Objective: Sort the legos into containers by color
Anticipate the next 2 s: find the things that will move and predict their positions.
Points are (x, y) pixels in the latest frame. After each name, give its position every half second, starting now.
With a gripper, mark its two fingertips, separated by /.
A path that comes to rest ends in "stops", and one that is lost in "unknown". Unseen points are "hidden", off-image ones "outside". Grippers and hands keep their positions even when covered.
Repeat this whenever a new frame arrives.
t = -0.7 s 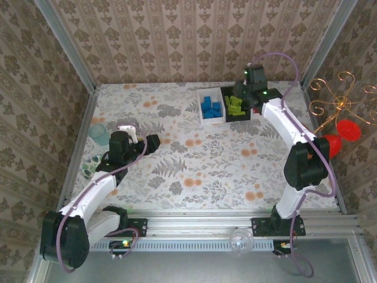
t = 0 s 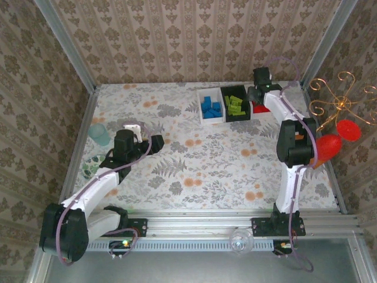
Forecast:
robot's left gripper: (147, 140)/(161, 138) (114, 132)/(134, 126) (107, 134)/(128, 131) (114, 141)/(134, 140) (114, 134)/(134, 134)
robot's right gripper: (252, 95)/(265, 97) (247, 117)/(270, 117) (259, 133)/(281, 134) (253, 135)/(273, 136) (253, 130)/(273, 131)

